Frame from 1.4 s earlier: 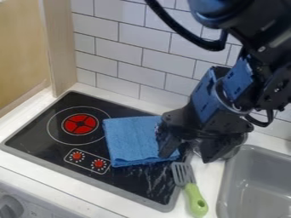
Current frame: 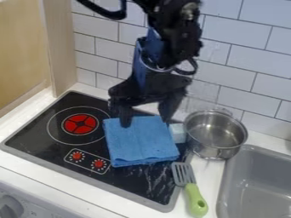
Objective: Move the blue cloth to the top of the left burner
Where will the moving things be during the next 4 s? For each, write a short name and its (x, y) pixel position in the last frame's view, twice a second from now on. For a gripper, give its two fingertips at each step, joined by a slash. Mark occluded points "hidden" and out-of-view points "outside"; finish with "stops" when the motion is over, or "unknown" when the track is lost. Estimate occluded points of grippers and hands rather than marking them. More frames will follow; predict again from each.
blue folded cloth: (140, 141) (140, 141) (140, 141) (140, 141) (140, 140) (139, 139) (119, 129) (90, 116) (72, 111)
black robot gripper: (126, 127)/(165, 122) (114, 133)/(151, 123) (116, 142)/(150, 132) (121, 146)/(153, 136) (121, 148)/(153, 137) (121, 148)/(151, 136) (100, 136)/(131, 125) (71, 123)/(100, 112) (53, 118)/(83, 107)

